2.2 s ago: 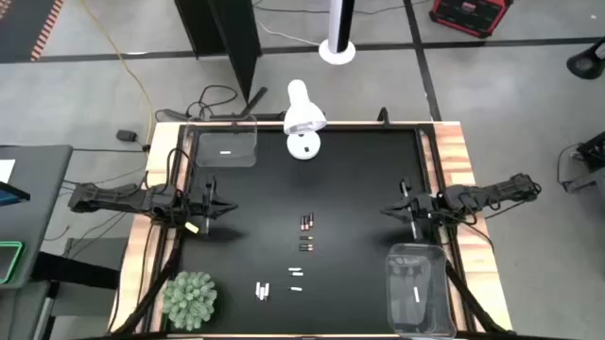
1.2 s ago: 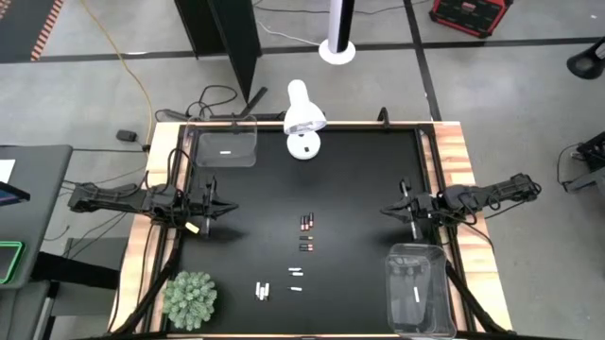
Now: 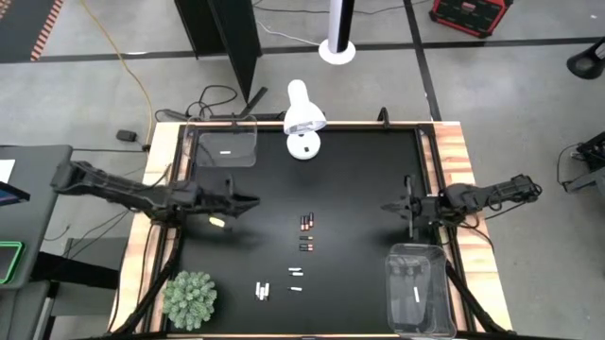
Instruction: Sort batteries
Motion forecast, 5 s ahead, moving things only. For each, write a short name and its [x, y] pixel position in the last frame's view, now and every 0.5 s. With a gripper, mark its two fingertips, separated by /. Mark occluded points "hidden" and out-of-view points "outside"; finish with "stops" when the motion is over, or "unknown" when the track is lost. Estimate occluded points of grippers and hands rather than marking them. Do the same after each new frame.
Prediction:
black and copper battery: [302, 223] [302, 223] [302, 223] [302, 223] [302, 223] [302, 223] [302, 223] [302, 222] [299, 218] [296, 213] [287, 209]
left gripper: [260, 202]/[260, 199] [293, 219]/[293, 209] [305, 230]/[305, 220] [305, 232]/[305, 223] [304, 230]/[304, 222] [304, 230]/[304, 220] [303, 230]/[303, 218] [302, 229]/[302, 216] [299, 224]/[299, 212] [296, 220]/[297, 207] [286, 216]/[289, 202]
right gripper: [381, 206]/[381, 208] [409, 178]/[409, 181] [412, 167]/[412, 169] [408, 164]/[408, 167] stops

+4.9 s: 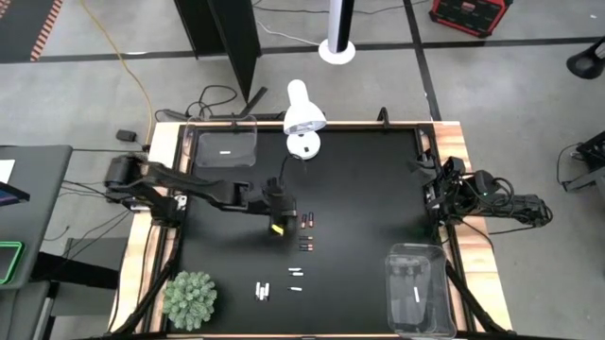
black and copper battery: [294, 210] [259, 207] [237, 220] [236, 225] [233, 230] [233, 230] [238, 225] [242, 219] [246, 214] hidden hidden
left gripper: [294, 216]/[295, 203] [256, 215]/[264, 198] [233, 229]/[245, 210] [232, 234]/[246, 215] [227, 240]/[243, 222] [227, 240]/[243, 222] [232, 235]/[246, 216] [237, 229]/[250, 210] [242, 211]/[250, 193] [244, 156]/[240, 144] [243, 150]/[238, 142]

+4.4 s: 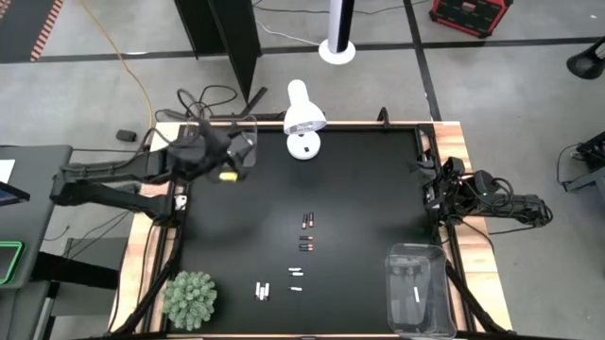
left gripper: [244, 158]/[241, 144] [243, 151]/[238, 142] [243, 145]/[236, 140] [242, 140]/[233, 138] [244, 141]/[234, 139] [247, 144]/[238, 142] [251, 147]/[242, 142] [253, 147]/[243, 142] stops

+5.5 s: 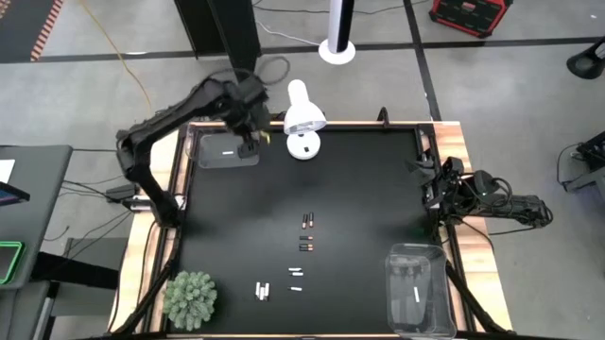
left gripper: [257, 153]/[242, 148] [272, 179]/[263, 171] [288, 204]/[283, 193] [300, 225]/[300, 212] [303, 227]/[303, 214] [305, 228]/[305, 214] stops

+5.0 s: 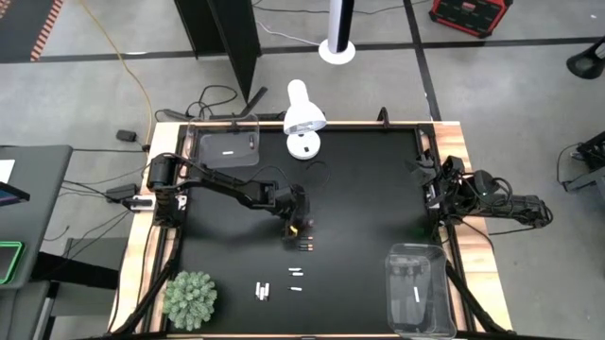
black and copper battery: [308, 223] [336, 242] [363, 261] [380, 272] stops
black and copper battery: [315, 217] [353, 193] [390, 169] [413, 154] hidden [413, 154] stops
left gripper: [305, 225]/[305, 218] [307, 219]/[307, 213] [309, 213]/[309, 209] [311, 203]/[309, 195] [304, 205]/[303, 197] [302, 224]/[302, 215] [302, 226]/[302, 217] [302, 227]/[302, 217] [302, 226]/[302, 215] stops
right gripper: [405, 161]/[405, 164] [406, 162]/[406, 166] [407, 163]/[407, 168] [393, 159]/[393, 162] [380, 165]/[385, 174] [372, 161]/[380, 167] [375, 157]/[383, 164] [372, 159]/[380, 168] [370, 151]/[378, 159] [370, 138]/[379, 145] [379, 137]/[386, 143]

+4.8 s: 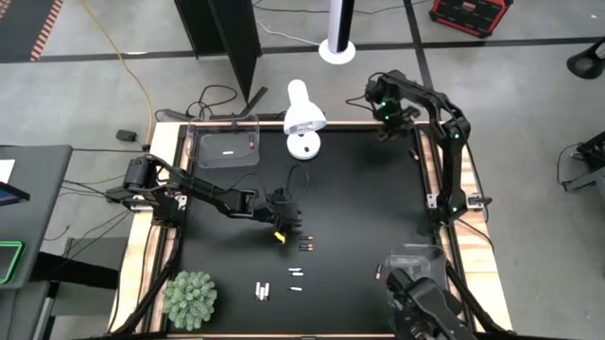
left gripper: [302, 224]/[302, 212] [302, 225]/[302, 212] [303, 225]/[303, 212] [303, 225]/[303, 212] [310, 223]/[310, 209] [314, 208]/[312, 194] [316, 193]/[313, 180] [315, 194]/[312, 181] stops
right gripper: [376, 135]/[384, 141] [382, 140]/[389, 146] [374, 146]/[379, 157] [372, 153]/[373, 164] [356, 168]/[360, 177] [356, 164]/[360, 174] [366, 155]/[370, 164] [392, 142]/[402, 149] [397, 142]/[408, 148] [386, 136]/[399, 142] [374, 119]/[379, 128]

